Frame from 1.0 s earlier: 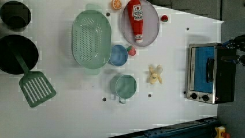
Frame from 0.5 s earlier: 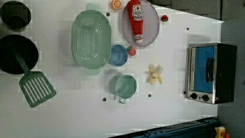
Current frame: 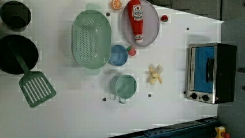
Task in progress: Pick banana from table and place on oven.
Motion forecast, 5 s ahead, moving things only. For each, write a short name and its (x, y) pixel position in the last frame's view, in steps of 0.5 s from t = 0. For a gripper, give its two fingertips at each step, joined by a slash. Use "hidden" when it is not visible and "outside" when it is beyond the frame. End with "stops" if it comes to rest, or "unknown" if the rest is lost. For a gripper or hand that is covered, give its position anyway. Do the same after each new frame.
plush peeled banana: (155, 74) (155, 74) (155, 75) (154, 75) (154, 76) (157, 76) (200, 74) (221, 76) (240, 78) (234, 83) (230, 73)
black robot gripper: (236, 70)/(244, 84) (176, 65)/(185, 78) (162, 70)/(171, 81) (154, 70)/(163, 80) (152, 71)/(161, 78) (158, 71)/(165, 75) (200, 67)/(208, 72) (222, 69)/(228, 74) (241, 71)/(244, 76) (235, 75)/(242, 80) (235, 68)/(242, 78)

